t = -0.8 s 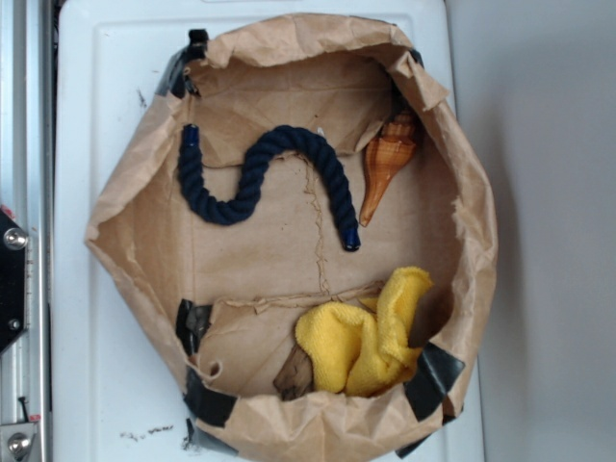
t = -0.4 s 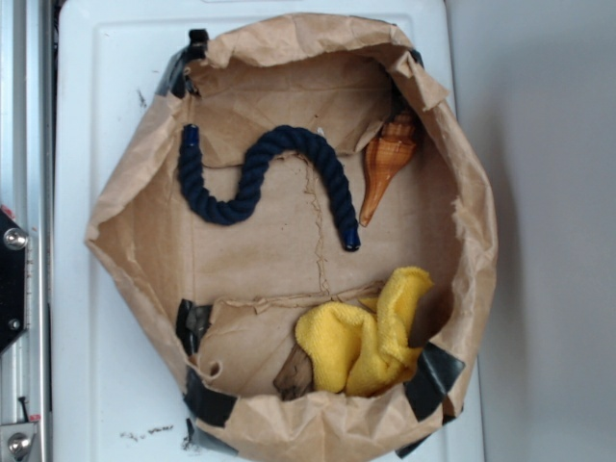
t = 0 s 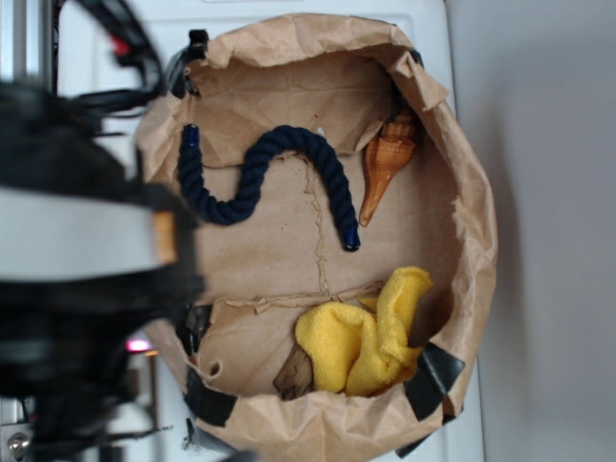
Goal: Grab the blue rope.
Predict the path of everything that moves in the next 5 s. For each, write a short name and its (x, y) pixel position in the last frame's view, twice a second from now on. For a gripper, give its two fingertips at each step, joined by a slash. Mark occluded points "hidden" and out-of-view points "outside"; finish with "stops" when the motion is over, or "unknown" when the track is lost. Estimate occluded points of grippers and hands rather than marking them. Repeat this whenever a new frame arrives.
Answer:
black robot gripper: outside outside (257, 253)/(268, 151) (262, 244)/(269, 144) (284, 219)/(275, 130) (306, 195)/(281, 116) (322, 212)/(303, 128) (334, 234)/(328, 143) (330, 233)/(336, 144) (326, 217)/(334, 137) (322, 202)/(331, 131)

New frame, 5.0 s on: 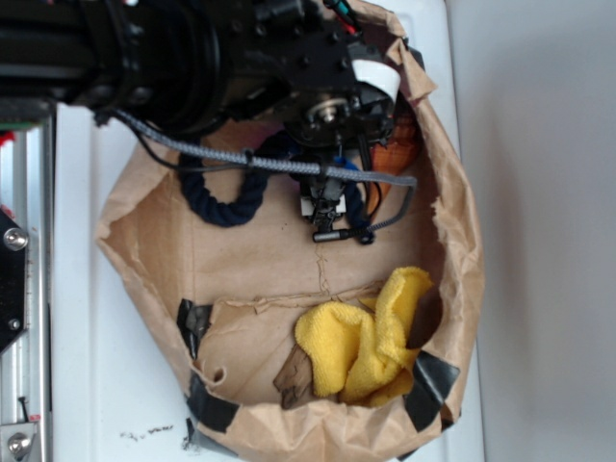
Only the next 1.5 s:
blue rope: (269, 181) (278, 185) (285, 187) (285, 191)
black robot gripper: (322, 202)/(331, 131) (327, 194)/(335, 150) (332, 188)/(338, 160) (325, 188)/(332, 161)

